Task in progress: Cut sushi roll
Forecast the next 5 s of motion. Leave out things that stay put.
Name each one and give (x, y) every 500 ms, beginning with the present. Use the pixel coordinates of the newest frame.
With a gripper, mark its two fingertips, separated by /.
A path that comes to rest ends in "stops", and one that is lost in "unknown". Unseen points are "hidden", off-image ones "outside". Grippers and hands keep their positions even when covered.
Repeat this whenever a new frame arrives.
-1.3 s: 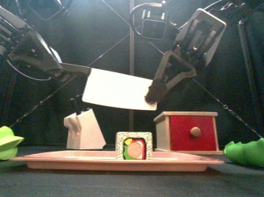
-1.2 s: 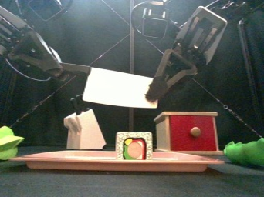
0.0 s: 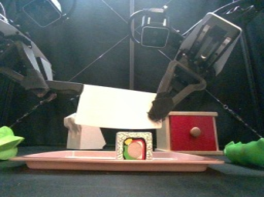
toy cleaver with black handle: (109, 103) (109, 106) (109, 107) (107, 107) (106, 108) (107, 106) (107, 108) (105, 111) (106, 121) (107, 133) (108, 135)
robot's left gripper: (35, 84)/(17, 75) (33, 87)/(14, 78) (33, 87)/(13, 78) (32, 87)/(12, 79) (31, 88)/(11, 80) (36, 85)/(17, 77) (38, 81)/(19, 73) (33, 91)/(13, 85) (31, 100)/(10, 94) (27, 116)/(6, 112) (33, 113)/(14, 109)
robot's right gripper: (172, 116)/(171, 117) (174, 118)/(174, 119) (173, 118)/(173, 119) (171, 117)/(170, 118) (170, 120)/(169, 120) (170, 122)/(170, 123) (170, 120)/(169, 121) (166, 117)/(165, 118) (171, 131)/(170, 131) (176, 147)/(175, 147) (173, 140)/(172, 141)

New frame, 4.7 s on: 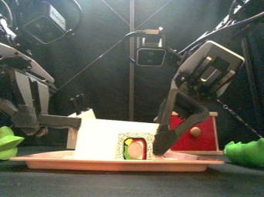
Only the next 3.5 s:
toy cleaver with black handle: (107, 137) (111, 125) (120, 87) (119, 73) (115, 65) (114, 70) (113, 72) (113, 73)
robot's left gripper: (28, 115)/(7, 111) (34, 112)/(15, 108) (58, 51)/(42, 43) (46, 10)/(33, 2) (66, 37)/(44, 17) (83, 52)/(69, 29) (82, 57)/(73, 41) (80, 55)/(76, 47)
robot's right gripper: (175, 146)/(175, 147) (172, 139)/(172, 139) (162, 87)/(161, 88) (154, 81)/(153, 82) (150, 76)/(149, 77) (147, 76)/(147, 77) (145, 80)/(145, 81) (145, 74)/(144, 85)

